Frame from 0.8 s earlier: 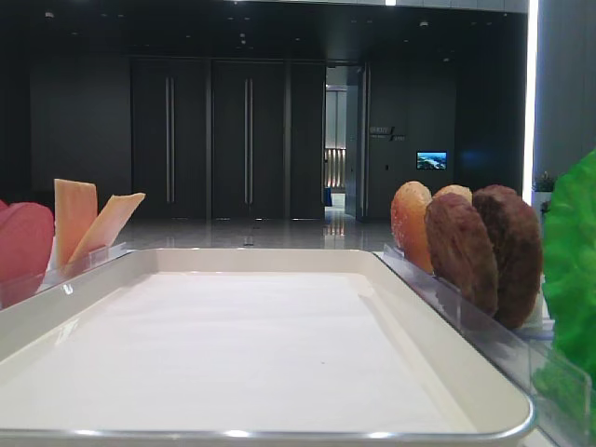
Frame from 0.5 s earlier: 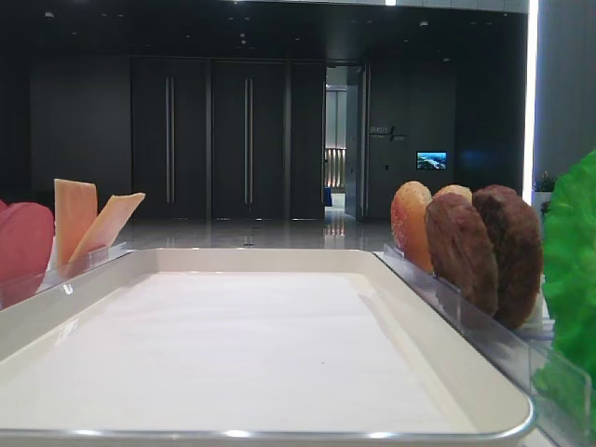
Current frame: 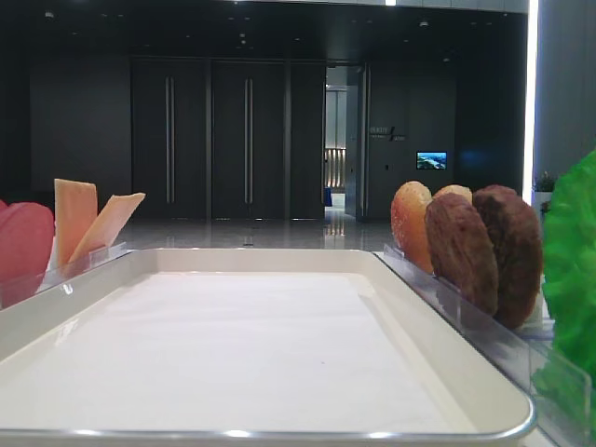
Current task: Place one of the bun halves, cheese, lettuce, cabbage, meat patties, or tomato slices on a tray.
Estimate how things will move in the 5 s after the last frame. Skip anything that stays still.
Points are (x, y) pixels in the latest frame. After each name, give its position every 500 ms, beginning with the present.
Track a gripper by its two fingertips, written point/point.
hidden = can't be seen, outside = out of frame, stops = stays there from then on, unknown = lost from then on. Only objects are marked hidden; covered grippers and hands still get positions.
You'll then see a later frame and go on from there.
toasted bottom bun half: hidden hidden hidden hidden hidden hidden hidden hidden (65, 88) (128, 133) (189, 237)
black robot gripper: outside outside outside outside outside outside outside outside (62, 9)/(3, 28) (113, 64)/(54, 83) (171, 174)/(117, 195)

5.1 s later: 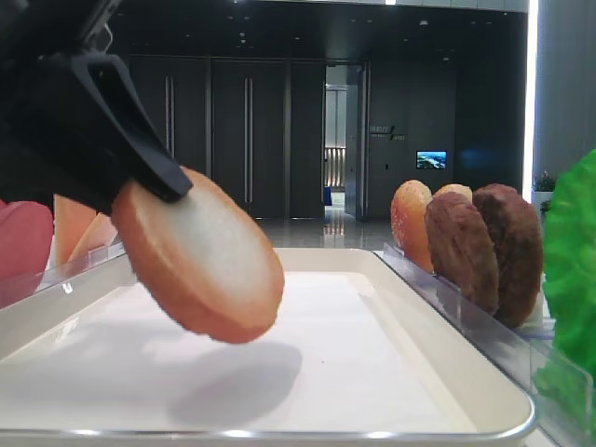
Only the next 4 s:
toasted bottom bun half: (198, 254) (208, 298) (218, 304) (187, 334) (175, 364) stops
black robot gripper: (180, 193)/(127, 214) (189, 241)/(139, 262) (197, 248)/(148, 271) (188, 252)/(103, 331) (158, 187)/(68, 264) outside outside outside outside

